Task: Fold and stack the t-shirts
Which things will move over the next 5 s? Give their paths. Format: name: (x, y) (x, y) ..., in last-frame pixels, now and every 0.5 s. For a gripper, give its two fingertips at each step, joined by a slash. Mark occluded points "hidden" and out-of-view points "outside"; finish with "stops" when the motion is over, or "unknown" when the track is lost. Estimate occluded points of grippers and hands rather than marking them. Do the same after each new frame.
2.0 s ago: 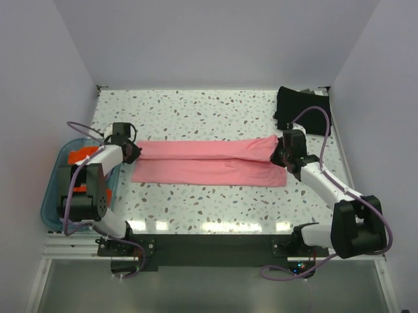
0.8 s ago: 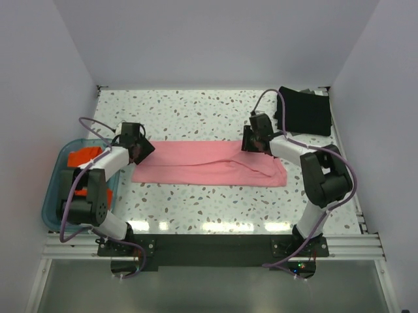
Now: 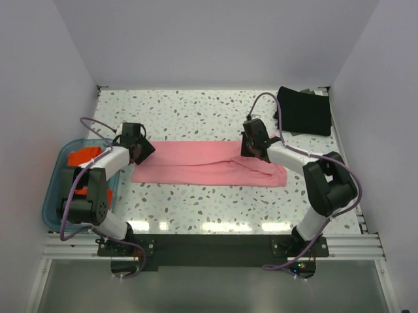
pink t-shirt: (211, 162) (211, 162) (211, 162) (211, 162) (211, 162) (211, 162) (211, 162) (211, 162) (212, 161) (215, 163) (221, 168)
robot's left gripper: (145, 157)/(153, 151) (145, 158)/(153, 152) (146, 159)/(153, 153) (147, 160)/(154, 153) (148, 159)/(155, 153) (150, 159)/(159, 153) (146, 163)/(154, 157) (154, 159)/(166, 153) (165, 163)/(172, 161) (181, 178)/(188, 176) (213, 183)/(224, 181)
robot's right gripper: (243, 151)/(243, 151) (235, 170)/(237, 170) (242, 154)/(250, 154) (250, 166)/(254, 166) (254, 174)/(257, 174) (252, 176)/(256, 176) (258, 174)/(262, 175) (256, 161)/(264, 164) (255, 149)/(262, 151) (238, 127)/(246, 127) (213, 126)/(227, 122)

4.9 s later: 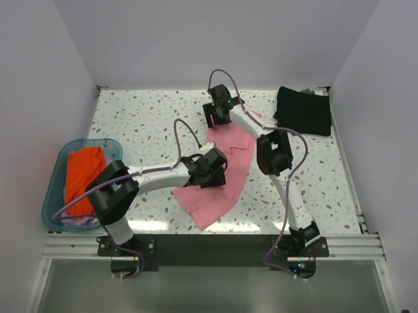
pink t-shirt: (221, 168) (221, 168) (221, 167) (225, 159) (227, 155) (227, 155) (227, 155) (227, 155) (227, 155) (227, 163) (226, 157)
robot's left gripper: (213, 184)/(224, 182) (202, 178)/(208, 178) (194, 193)/(199, 193) (206, 200)/(214, 199) (213, 198)/(224, 197) (201, 178)/(214, 176) (194, 206)/(205, 206) (197, 211)/(208, 210) (203, 213)/(207, 213) (205, 227)/(205, 227) (204, 192)/(204, 192)
robot's right gripper: (212, 125)/(227, 121) (232, 119)/(245, 118) (230, 132)/(240, 131) (225, 117)/(239, 115) (226, 117)/(243, 114) (239, 119)/(260, 120) (250, 197)/(262, 198) (249, 212)/(258, 214) (248, 214)/(250, 214) (252, 226)/(252, 226) (245, 201)/(245, 201)

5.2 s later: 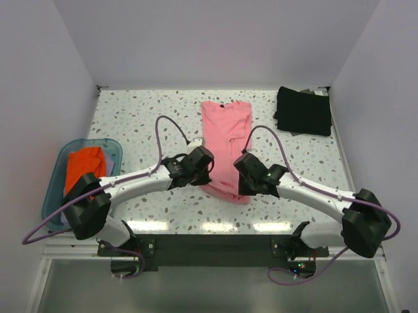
pink t-shirt: (226, 151) (227, 143) (227, 141) (226, 139) (225, 139) (225, 139) (225, 140) (224, 144) (223, 154) (223, 159) (221, 161)
robot's left gripper: (208, 179)/(208, 179) (208, 157)/(208, 157) (208, 144)/(208, 144) (208, 138)/(208, 138) (202, 134)/(212, 131) (204, 138)/(206, 138) (208, 163)/(208, 163) (205, 170)/(205, 170) (208, 183)/(208, 183) (208, 174)/(208, 174) (204, 158)/(204, 158)
robot's right gripper: (241, 191)/(241, 191) (240, 156)/(240, 156) (245, 143)/(245, 143) (246, 140)/(246, 140) (245, 134)/(254, 138) (230, 142)/(236, 143) (224, 139)/(228, 139) (227, 134)/(232, 134) (230, 141)/(237, 141) (227, 143)/(233, 143) (231, 159)/(236, 159)

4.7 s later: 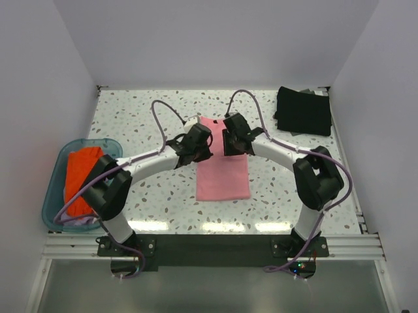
pink t-shirt: (223, 160) (220, 161) (217, 163) (216, 164) (216, 164) (216, 164) (216, 164) (216, 164) (217, 171) (218, 179) (218, 166)
robot's left gripper: (209, 155)/(209, 155) (203, 158)/(203, 158) (197, 164)/(197, 164) (195, 162)/(195, 162) (191, 159)/(193, 159) (185, 181)/(191, 180) (185, 202)/(191, 201) (190, 207)/(196, 206) (193, 206)/(193, 206) (188, 222)/(188, 222) (192, 186)/(192, 186)
robot's right gripper: (226, 152)/(231, 152) (232, 160)/(237, 160) (234, 166)/(240, 166) (239, 163)/(243, 164) (237, 161)/(251, 163) (238, 189)/(248, 189) (240, 203)/(248, 204) (238, 206)/(246, 207) (241, 207)/(241, 207) (244, 220)/(244, 220) (246, 190)/(246, 190)

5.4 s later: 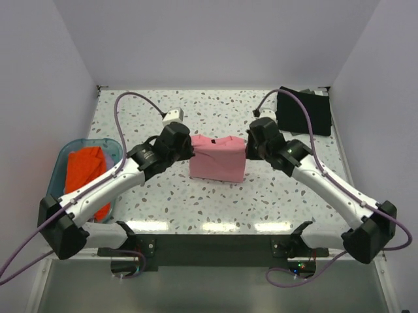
pink t-shirt: (218, 158) (217, 152) (217, 153) (217, 153) (221, 150) (243, 128) (267, 113) (279, 109) (285, 105) (294, 101) (300, 110)
robot's left gripper: (192, 148)/(192, 148) (188, 130)/(197, 128) (190, 136)/(196, 134) (199, 160)/(203, 159) (201, 154)/(205, 153) (193, 135)/(198, 135) (187, 137)/(192, 137) (189, 139)/(193, 139) (190, 140)/(194, 140) (190, 142)/(194, 142) (191, 145)/(196, 145)
robot's right gripper: (247, 150)/(247, 150) (239, 128)/(246, 129) (239, 144)/(253, 147) (236, 152)/(245, 154) (239, 150)/(239, 150) (256, 110)/(256, 110) (280, 93)/(280, 93) (286, 84)/(286, 84) (294, 80)/(294, 80) (305, 76)/(305, 76) (315, 95)/(338, 96)

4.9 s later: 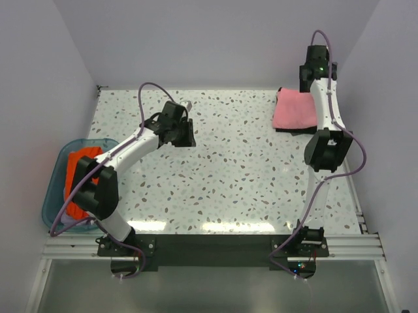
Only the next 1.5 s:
robot's left gripper: (191, 145)/(195, 145) (191, 145)/(196, 145) (189, 155)/(195, 155) (185, 170)/(193, 170)
robot's right gripper: (311, 90)/(331, 89) (295, 102)/(317, 106) (241, 136)/(264, 135) (242, 166)/(263, 165)

